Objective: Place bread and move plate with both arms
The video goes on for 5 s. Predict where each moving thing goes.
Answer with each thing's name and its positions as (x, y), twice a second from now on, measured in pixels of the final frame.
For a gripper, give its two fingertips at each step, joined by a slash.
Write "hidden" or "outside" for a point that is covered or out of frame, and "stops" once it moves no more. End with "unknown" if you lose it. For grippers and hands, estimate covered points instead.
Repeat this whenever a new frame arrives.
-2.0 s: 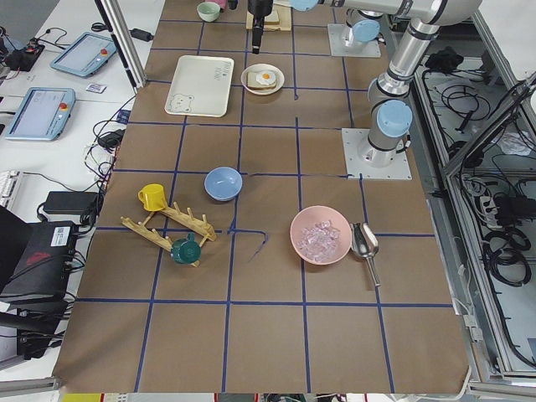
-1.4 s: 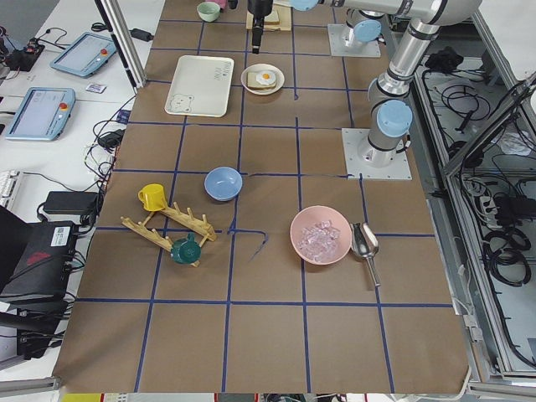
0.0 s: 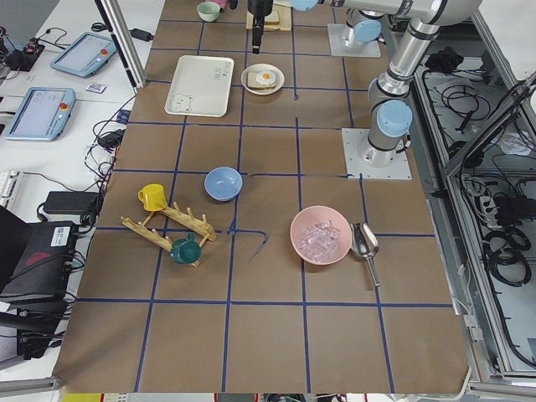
robot's right gripper: outside outside outside outside (254, 1)/outside (253, 12)/(256, 2) (254, 20)/(258, 12) (255, 23)/(258, 15) (257, 24)/(260, 17) stops

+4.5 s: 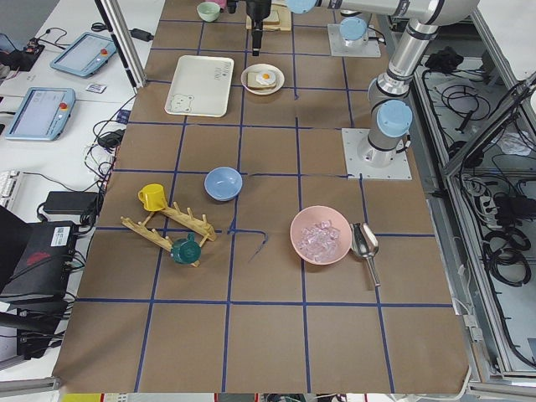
plain bread slice: (266, 18) (267, 17) (268, 16) (269, 13) (268, 11) (265, 13) (264, 20) (267, 36) (270, 50) (268, 55) (267, 60)
robot's right gripper: (258, 24)/(261, 18) (259, 23)/(260, 21) (261, 19)/(261, 18) (262, 11)/(262, 11) (261, 6)/(261, 6) outside (258, 4)/(258, 4) (264, 23)/(264, 23) (266, 35)/(266, 35) (264, 41)/(264, 41) (264, 46)/(264, 46)

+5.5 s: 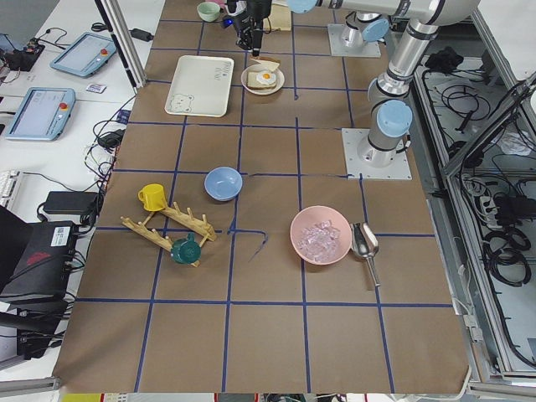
plain bread slice: (265, 64) (264, 69) (263, 73) (261, 76) stops
robot's left gripper: (256, 56)/(256, 39) (256, 56)/(256, 39) (256, 56)/(256, 39) (256, 56)/(256, 39) (256, 56)/(256, 39) (260, 66)/(259, 50) (271, 86)/(267, 69) (277, 97)/(270, 81) (274, 103)/(269, 88) (271, 101)/(268, 95) (267, 96)/(267, 94)
robot's right gripper: (257, 57)/(257, 57) (252, 63)/(252, 63) (253, 70)/(253, 70) (249, 72)/(256, 67) (240, 49)/(251, 40) (245, 11)/(250, 1) outside stops

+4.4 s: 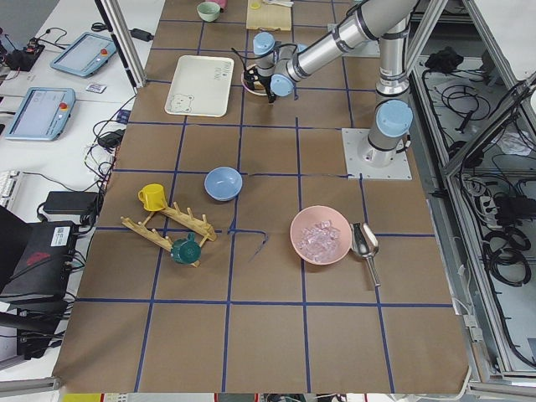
plain bread slice: (261, 76) (260, 76) (248, 71) (230, 62) (214, 60) (201, 69) (201, 74) stops
round cream plate: (262, 80) (261, 79) (250, 74) (232, 66) (215, 63) (203, 71) (203, 77) stops
bread slice with fried egg: (262, 80) (260, 79) (249, 74) (231, 66) (214, 63) (202, 72) (202, 77) stops
robot's left gripper: (272, 102)/(268, 93) (269, 97)/(268, 96) (263, 87)/(263, 86) (247, 79)/(246, 78) (219, 79)/(218, 78) (210, 86)/(209, 85) (212, 92)/(211, 91) (211, 94)/(207, 86) (218, 80)/(210, 61) (241, 55)/(232, 35) (263, 52)/(256, 35)

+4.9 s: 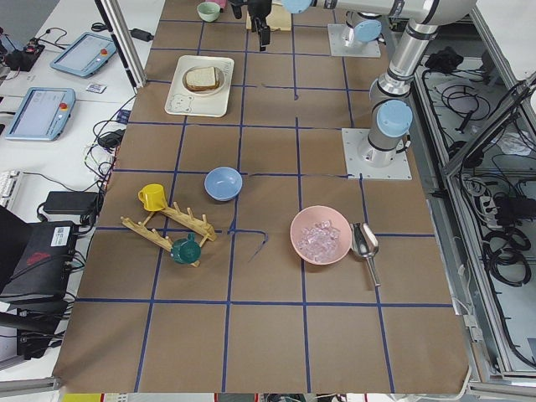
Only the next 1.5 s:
robot's left gripper: (262, 51)/(254, 33) (262, 59)/(263, 43) (252, 54)/(255, 37) (251, 54)/(254, 37)

